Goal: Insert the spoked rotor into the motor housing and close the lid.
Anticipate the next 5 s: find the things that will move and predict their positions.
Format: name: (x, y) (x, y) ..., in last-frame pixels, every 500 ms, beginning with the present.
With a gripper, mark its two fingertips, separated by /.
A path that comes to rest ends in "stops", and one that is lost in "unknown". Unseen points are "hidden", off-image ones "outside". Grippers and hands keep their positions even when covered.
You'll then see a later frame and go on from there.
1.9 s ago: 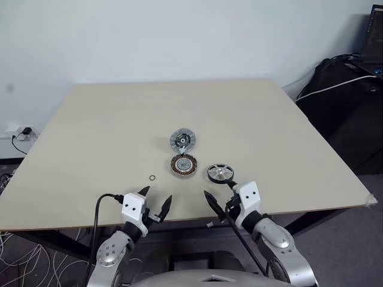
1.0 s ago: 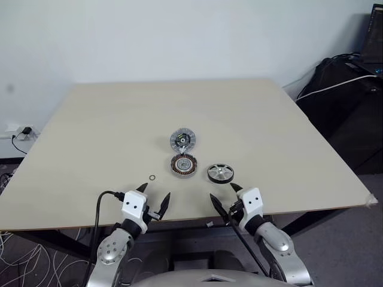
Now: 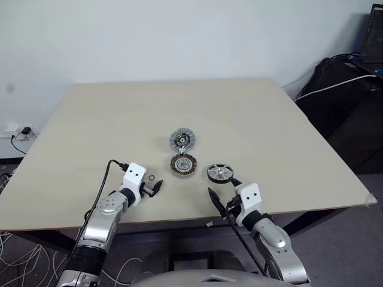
small black ring washer: (152, 178) (152, 178) (153, 178) (153, 178) (161, 171) (169, 164) (183, 165) stops
left gripper: (141, 173)/(163, 180) (144, 174)/(164, 182) (147, 174)/(160, 179) (151, 174)/(157, 176) (159, 167)/(164, 170) (168, 161)/(172, 164) (182, 162)/(186, 165) (185, 163)/(188, 166) (182, 160)/(190, 165) (170, 156)/(186, 160) (151, 171)/(154, 171)
right gripper: (208, 187)/(229, 177) (206, 186)/(228, 176) (206, 186)/(228, 176) (206, 187)/(228, 176) (206, 186)/(228, 176) (206, 186)/(228, 176) (206, 185)/(228, 176) (206, 185)/(228, 176) (207, 185)/(228, 176) (209, 185)/(231, 176) (208, 178)/(227, 170)

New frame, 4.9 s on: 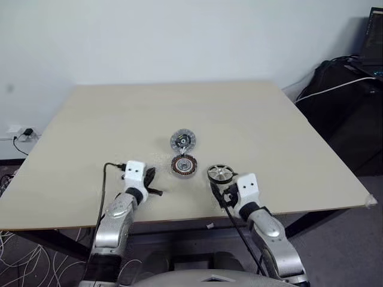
round gray motor lid: (183, 141) (183, 141) (181, 141) (180, 141) (178, 141) (177, 141) stops
left gripper: (152, 168)/(155, 168) (148, 184)/(151, 184) (152, 182)/(154, 181) (154, 183)/(157, 183) (156, 185)/(159, 185) (158, 186)/(160, 186) (159, 187)/(162, 187) stops
right gripper: (211, 181)/(232, 173) (198, 166)/(209, 160) (181, 165)/(184, 163) (178, 164)/(181, 162) (175, 164)/(178, 162) (175, 163)/(178, 161) (178, 163)/(180, 161) stops

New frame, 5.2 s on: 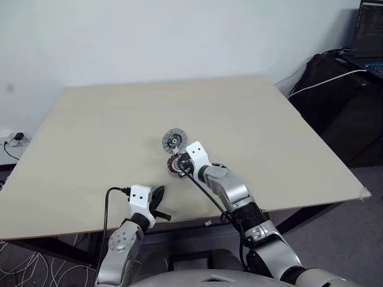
right gripper: (180, 164)/(182, 163) (177, 162)/(180, 160) (178, 164)/(180, 162) (176, 156)/(178, 154) (179, 163)/(182, 161) (180, 158)/(182, 156) (178, 166)/(180, 164) (180, 161)/(183, 159) (177, 163)/(179, 161) stops

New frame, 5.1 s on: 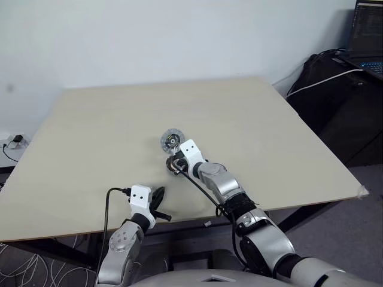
silver spoked rotor: (213, 173) (214, 173) (215, 173) (215, 173) (215, 173) (215, 172) (211, 168) (203, 162) (180, 161) (171, 161) (173, 160)
right gripper: (177, 163)/(179, 161) (185, 158)/(190, 156) (209, 157)/(222, 158) (229, 168)/(244, 174) (225, 168)/(234, 180) (218, 167)/(225, 176) (215, 167)/(217, 172) (208, 161)/(210, 167) (186, 159)/(187, 165) (177, 160)/(178, 166) (178, 159)/(180, 165)

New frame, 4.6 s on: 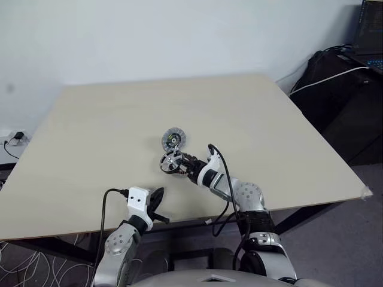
silver spoked rotor: (172, 161) (174, 160) (176, 159) (178, 161) (182, 166) stops
round gray motor lid: (174, 140) (173, 140) (173, 140) (171, 143) (168, 148) stops
right gripper: (177, 160)/(179, 166) (179, 158)/(181, 164) (180, 157)/(182, 163) (183, 154)/(188, 162) (189, 149)/(196, 162) (191, 152)/(198, 160) (186, 165)/(189, 164) (183, 163)/(185, 161) (186, 161)/(189, 159) (188, 168)/(189, 161) (190, 175)/(189, 163)

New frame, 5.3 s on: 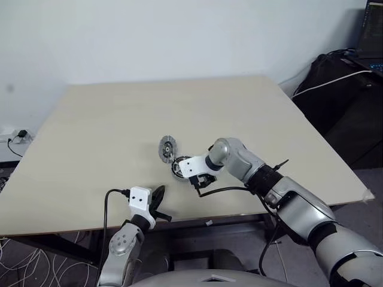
silver spoked rotor: (184, 167) (184, 167) (185, 167) (189, 167) (193, 167) (190, 171) (187, 177) (184, 181) (185, 180) (188, 180) (190, 180)
motor housing with copper coils: (184, 169) (184, 169) (185, 169) (187, 170) (190, 171) (188, 176) (186, 180) (184, 183) (185, 183) (188, 182) (190, 182)
round gray motor lid: (168, 149) (166, 149) (170, 148) (188, 147) (206, 146) (204, 150) (198, 154) (196, 156) (197, 157) (200, 157) (202, 157)
right gripper: (190, 178)/(189, 162) (186, 179)/(185, 158) (184, 178)/(186, 156) (183, 176)/(190, 156) (183, 174)/(194, 157) (179, 177)/(191, 161) (175, 179)/(186, 167) (172, 182)/(183, 170) (197, 193)/(196, 171) (196, 193)/(193, 172) (195, 193)/(191, 171)

